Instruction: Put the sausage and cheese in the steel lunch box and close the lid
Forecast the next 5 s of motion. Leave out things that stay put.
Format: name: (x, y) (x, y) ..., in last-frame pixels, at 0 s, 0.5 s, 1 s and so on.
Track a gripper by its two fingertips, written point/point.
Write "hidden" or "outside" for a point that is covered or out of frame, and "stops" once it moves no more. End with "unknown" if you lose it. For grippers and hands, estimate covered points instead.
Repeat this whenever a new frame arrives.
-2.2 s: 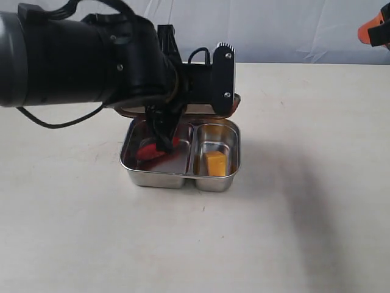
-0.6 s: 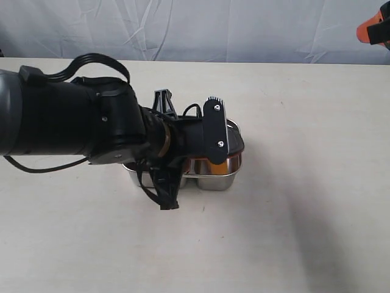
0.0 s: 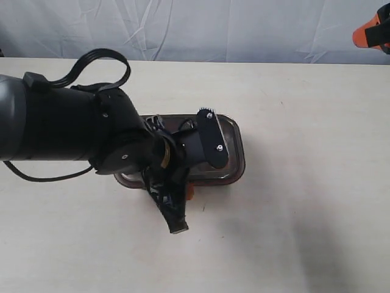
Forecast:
dark translucent lid with orange valve: (180, 150) (179, 146) (178, 145) (177, 145) (177, 145) (178, 145) (177, 145) (175, 141) (177, 140) (180, 140) (182, 140)
robot's left gripper: (182, 170)/(189, 198) (169, 151)/(174, 186) (163, 132)/(169, 153) (77, 109)/(78, 110) (97, 157)/(97, 158) (111, 158)/(111, 158) (102, 162)/(103, 162) (101, 162)/(101, 162) (105, 148)/(105, 148) (116, 156)/(117, 156) (118, 160)/(118, 160)
robot's right gripper: (356, 39)/outside (355, 45)/(380, 37) (358, 44)/(367, 42) (278, 153)/(278, 153) (249, 189)/(249, 189) (243, 185)/(243, 185) (240, 185)/(240, 185) (237, 172)/(237, 172) (248, 159)/(248, 159) (264, 155)/(264, 155) (265, 154)/(265, 154)

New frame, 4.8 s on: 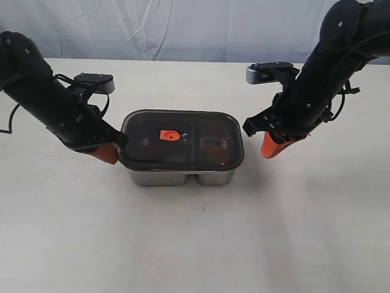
robot's left gripper: (117, 160)/(118, 160) (118, 160)/(118, 160) (118, 170)/(119, 170) (95, 144)/(95, 144) (95, 144)/(95, 144) (95, 144)/(95, 144) (111, 138)/(112, 138) (121, 137)/(122, 138) (126, 131)/(126, 131) (144, 140)/(144, 140) (145, 140)/(145, 140)
robot's right gripper: (265, 155)/(265, 155) (265, 154)/(265, 154) (266, 145)/(266, 145) (259, 150)/(259, 150) (245, 174)/(245, 174) (245, 172)/(245, 172) (277, 125)/(277, 125) (274, 118)/(274, 118) (253, 110)/(253, 110) (236, 122)/(236, 122) (231, 132)/(231, 132)

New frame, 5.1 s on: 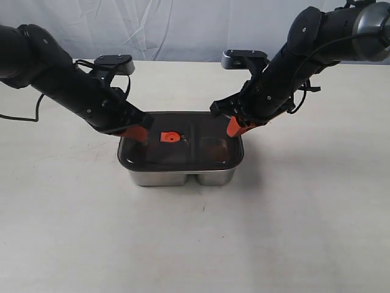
robot's left gripper: (145, 141)/(145, 141) (147, 138)/(147, 138) (148, 145)/(148, 145) (148, 145)/(149, 146) (149, 148)/(149, 148) (153, 143)/(154, 143) (113, 76)/(113, 76) (48, 9)/(48, 9) (37, 41)/(37, 41) stops
robot's right gripper: (230, 134)/(230, 134) (229, 134)/(229, 134) (229, 134)/(229, 134) (228, 140)/(228, 140) (229, 137)/(229, 137) (226, 129)/(226, 129) (237, 105)/(237, 105) (320, 60)/(320, 60) (342, 86)/(342, 86) (361, 71)/(361, 71) outside

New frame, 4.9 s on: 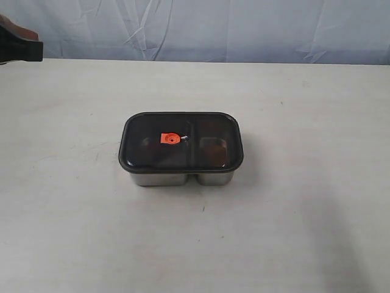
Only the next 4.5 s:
robot's left gripper: (37, 41)/(37, 41) (37, 41)/(37, 41) (37, 41)/(37, 41) (37, 41)/(37, 41) (21, 38)/(22, 39) outside outside outside stops

